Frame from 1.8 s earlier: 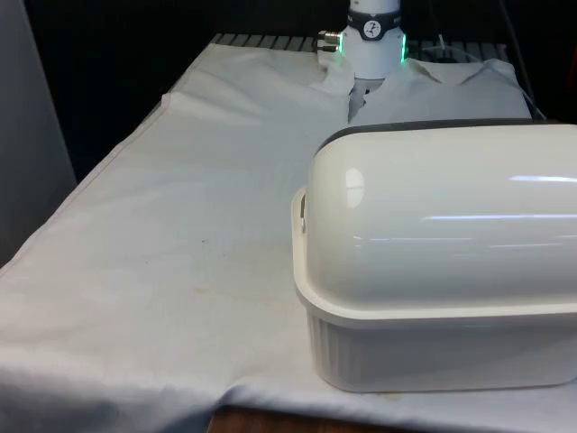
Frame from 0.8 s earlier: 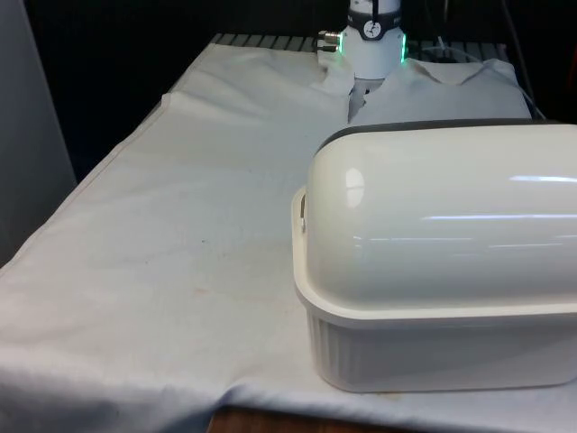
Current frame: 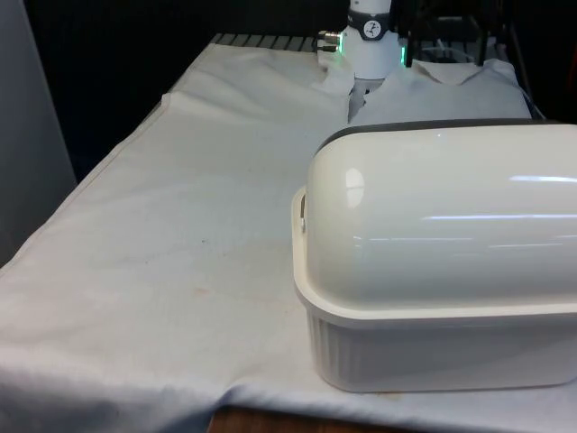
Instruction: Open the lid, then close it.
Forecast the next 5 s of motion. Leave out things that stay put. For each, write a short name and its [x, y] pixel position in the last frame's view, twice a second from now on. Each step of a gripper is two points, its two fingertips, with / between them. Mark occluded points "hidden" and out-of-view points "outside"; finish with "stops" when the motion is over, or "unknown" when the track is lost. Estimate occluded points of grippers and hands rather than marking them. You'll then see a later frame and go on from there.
black robot gripper: [408, 66]/[480, 65] [404, 89]/[474, 89] [397, 112]/[466, 111] [382, 131]/[449, 130] [386, 139]/[439, 139] [390, 148]/[429, 148] [395, 156]/[421, 156] [406, 158]/[421, 158] [413, 160]/[426, 160] [423, 162]/[434, 162] [426, 158]/[435, 158]

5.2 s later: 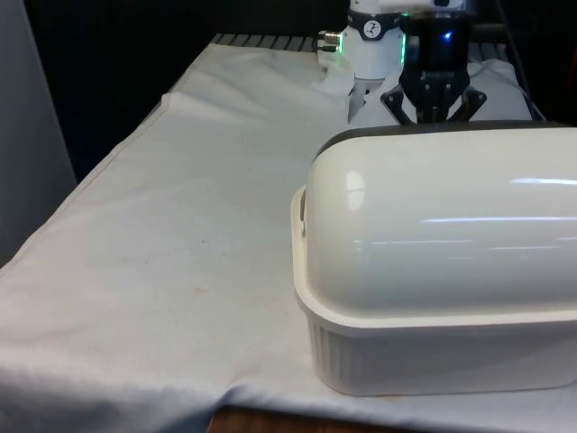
translucent gray box lid: [447, 157] [447, 154] [448, 150] [449, 145] [451, 140] stops
black robot gripper: [426, 155]/[435, 155] [429, 142]/[438, 142] [433, 132]/[442, 132] [439, 126]/[448, 126] [445, 121]/[454, 121] [451, 109]/[460, 108] [456, 94]/[466, 94] [462, 77]/[472, 76] [462, 62]/[479, 61] [446, 60]/[495, 57] [417, 56]/[522, 51]

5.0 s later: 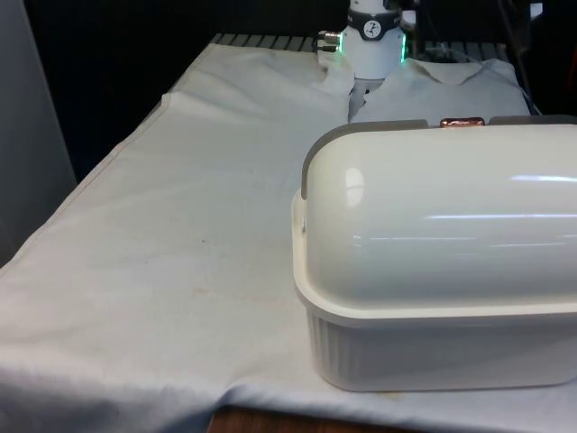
black robot gripper: [417, 56]/[522, 51] [440, 73]/[513, 69] [473, 77]/[484, 76] [479, 86]/[490, 85] [481, 104]/[492, 103] [479, 120]/[490, 119] [478, 131]/[489, 130] [474, 135]/[484, 134] [471, 131]/[481, 130] [468, 126]/[478, 126] [465, 122]/[475, 122]

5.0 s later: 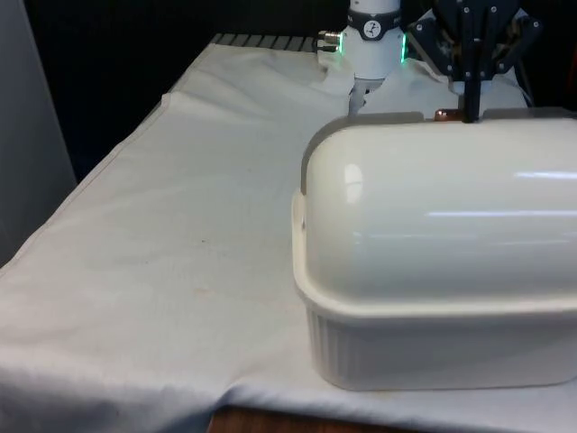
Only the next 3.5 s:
translucent gray box lid: [453, 135] [452, 137] [451, 139] [449, 143] [448, 151] stops
black robot gripper: [465, 122]/[475, 122] [462, 124]/[471, 124] [458, 125]/[467, 125] [456, 123]/[466, 123] [457, 123]/[466, 123] [459, 122]/[468, 122] [458, 105]/[467, 105] [452, 86]/[460, 86]

